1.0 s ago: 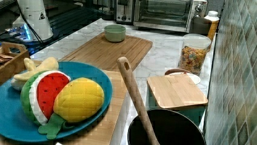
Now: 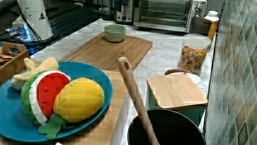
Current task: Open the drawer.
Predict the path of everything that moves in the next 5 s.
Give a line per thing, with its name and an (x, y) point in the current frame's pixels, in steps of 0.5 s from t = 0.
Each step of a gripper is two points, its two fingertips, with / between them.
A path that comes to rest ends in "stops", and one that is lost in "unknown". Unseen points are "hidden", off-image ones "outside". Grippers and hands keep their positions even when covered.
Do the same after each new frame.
black robot gripper: outside outside (106, 36)/(114, 30) (97, 43)/(108, 37) (82, 54)/(98, 48) (71, 63)/(91, 57) (76, 63)/(94, 56) (75, 66)/(93, 60) (74, 69)/(91, 64) (75, 68)/(91, 64) (78, 65)/(91, 60)

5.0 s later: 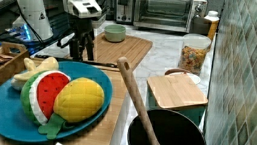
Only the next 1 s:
wooden drawer: (56, 100) (68, 83) (78, 71)
black robot gripper: (78, 65)/(91, 60) (88, 54)/(101, 49) (96, 45)/(108, 42)

